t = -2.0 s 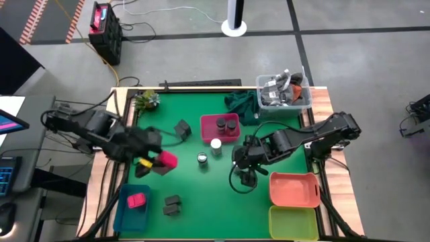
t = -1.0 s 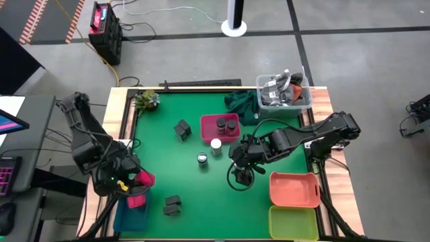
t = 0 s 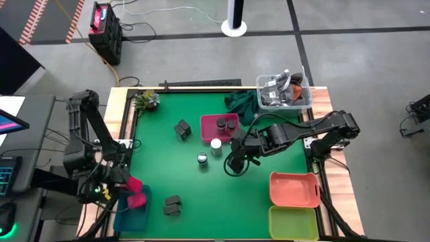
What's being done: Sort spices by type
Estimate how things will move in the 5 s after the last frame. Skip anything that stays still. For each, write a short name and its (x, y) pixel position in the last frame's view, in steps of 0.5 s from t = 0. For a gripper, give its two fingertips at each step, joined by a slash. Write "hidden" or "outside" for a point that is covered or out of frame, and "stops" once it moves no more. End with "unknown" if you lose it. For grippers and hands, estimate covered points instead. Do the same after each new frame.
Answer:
pink-lidded spice container: (132, 186) (137, 186) (142, 186) (144, 187) (144, 189) (143, 189) (141, 190) (141, 191) (141, 191) (139, 193) (138, 194)
pink-lidded spice container: (136, 200) (137, 201) (137, 202) (137, 203) (137, 203) (137, 204) (136, 205) (136, 205) (135, 206) (135, 208) (134, 209)
robot's left gripper: (132, 180)/(129, 190) (137, 178)/(136, 188) (142, 181)/(141, 190) (145, 182)/(144, 192) (144, 184)/(142, 194) (140, 185)/(138, 197) (137, 184)/(135, 197) (145, 174)/(145, 188) (148, 163)/(150, 175) (135, 169)/(137, 182) (145, 159)/(148, 171)
robot's right gripper: (228, 159)/(239, 146) (225, 159)/(236, 146) (225, 160)/(236, 147) (226, 161)/(236, 148) (226, 161)/(236, 148) (225, 161)/(236, 148) (225, 161)/(236, 148) (221, 163)/(231, 149) (216, 164)/(225, 150) stops

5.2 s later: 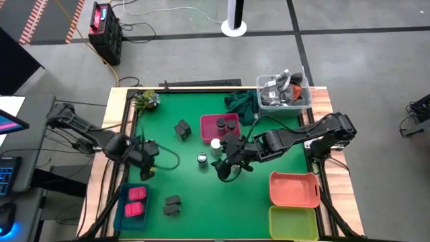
black-capped spice jar: (202, 160) (202, 160) hidden hidden hidden hidden hidden hidden hidden hidden (208, 127)
robot's left gripper: (153, 154)/(157, 166) (178, 159)/(179, 170) (200, 155)/(202, 167) (203, 151)/(208, 166) (203, 153)/(206, 166) (205, 156)/(206, 164) (205, 145)/(205, 153) (210, 117)/(210, 125) (210, 118)/(211, 126) (209, 120)/(210, 130) (210, 110)/(213, 121)
robot's right gripper: (212, 164)/(222, 152) (225, 172)/(236, 160) (236, 185)/(247, 172) (246, 195)/(255, 179) (246, 185)/(255, 169) (250, 172)/(260, 156) (254, 168)/(264, 152) (252, 161)/(264, 146) (249, 154)/(261, 141) stops

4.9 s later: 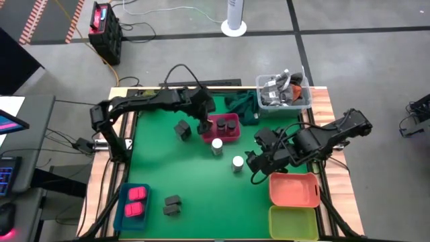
white-capped spice jar: (237, 165) (237, 165) (237, 165) (237, 165) (237, 165) hidden hidden hidden hidden hidden (257, 199)
robot's left gripper: (210, 113)/(212, 124) (214, 128)/(216, 139) (209, 144)/(214, 157) (191, 133)/(198, 144) (180, 107)/(186, 121) (187, 114)/(191, 126) (181, 115)/(186, 126) (179, 113)/(184, 124) (177, 109)/(183, 120) (178, 106)/(185, 116) (184, 118)/(191, 126)
robot's right gripper: (245, 152)/(258, 140) (250, 159)/(262, 145) (243, 170)/(252, 156) (232, 160)/(240, 148) (225, 163)/(235, 152) (230, 167)/(240, 156) (233, 170)/(241, 159) (236, 166)/(243, 158) (241, 166)/(246, 157) (246, 186)/(253, 177) (258, 203)/(264, 193)

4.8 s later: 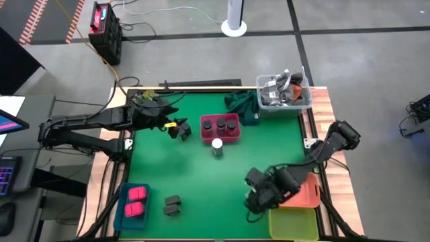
white-capped spice jar: (252, 194) (265, 206) (279, 216) (290, 218) (298, 220) (307, 220) stops
robot's left gripper: (180, 110)/(187, 118) (185, 131)/(192, 138) (184, 136)/(191, 143) (183, 135)/(190, 142) (184, 137)/(191, 144) (184, 137)/(191, 144) (184, 137)/(191, 144) (184, 139)/(191, 146) (183, 138)/(190, 146) (169, 126)/(175, 131) (169, 126)/(175, 131)
robot's right gripper: (251, 194)/(257, 185) (265, 208)/(270, 198) (278, 215)/(283, 205) (291, 218)/(297, 208) (299, 222)/(306, 213) (303, 226)/(315, 215) (290, 204)/(303, 192) (226, 169)/(235, 156) (211, 154)/(219, 140) (211, 147)/(219, 134) (213, 150)/(219, 140)

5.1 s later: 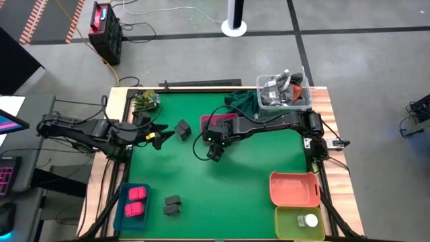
robot's left gripper: (169, 126)/(175, 131) (169, 126)/(175, 131) (169, 126)/(176, 131) (174, 131)/(180, 136) (173, 135)/(179, 141) (174, 146)/(178, 154) (171, 144)/(178, 152) (169, 133)/(177, 142) (173, 127)/(181, 137) (179, 124)/(188, 136) (178, 131)/(187, 141)
robot's right gripper: (213, 150)/(218, 141) (217, 153)/(221, 144) (236, 188)/(242, 178) (276, 218)/(285, 210) (286, 217)/(296, 210) (287, 224)/(299, 216) (288, 219)/(301, 210) (249, 197)/(258, 184) (211, 146)/(221, 135) (213, 132)/(221, 121) (220, 124)/(228, 111)

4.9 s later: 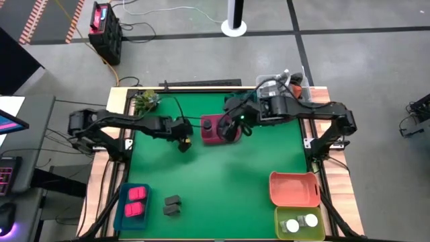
robot's left gripper: (178, 130)/(187, 141) (179, 132)/(186, 141) (177, 135)/(182, 143) (187, 143)/(188, 154) (209, 157)/(207, 168) (218, 160)/(217, 171) (220, 148)/(225, 162) (204, 120)/(214, 132) (185, 100)/(196, 112) (174, 91)/(185, 104) (168, 88)/(178, 102)
robot's right gripper: (219, 124)/(227, 112) (221, 123)/(229, 111) (222, 121)/(230, 109) (222, 140)/(229, 128) (247, 165)/(252, 152) (261, 172)/(267, 161) (257, 168)/(263, 156) (237, 170)/(243, 158) (218, 161)/(226, 151) (213, 159)/(225, 150) (216, 162)/(224, 154)

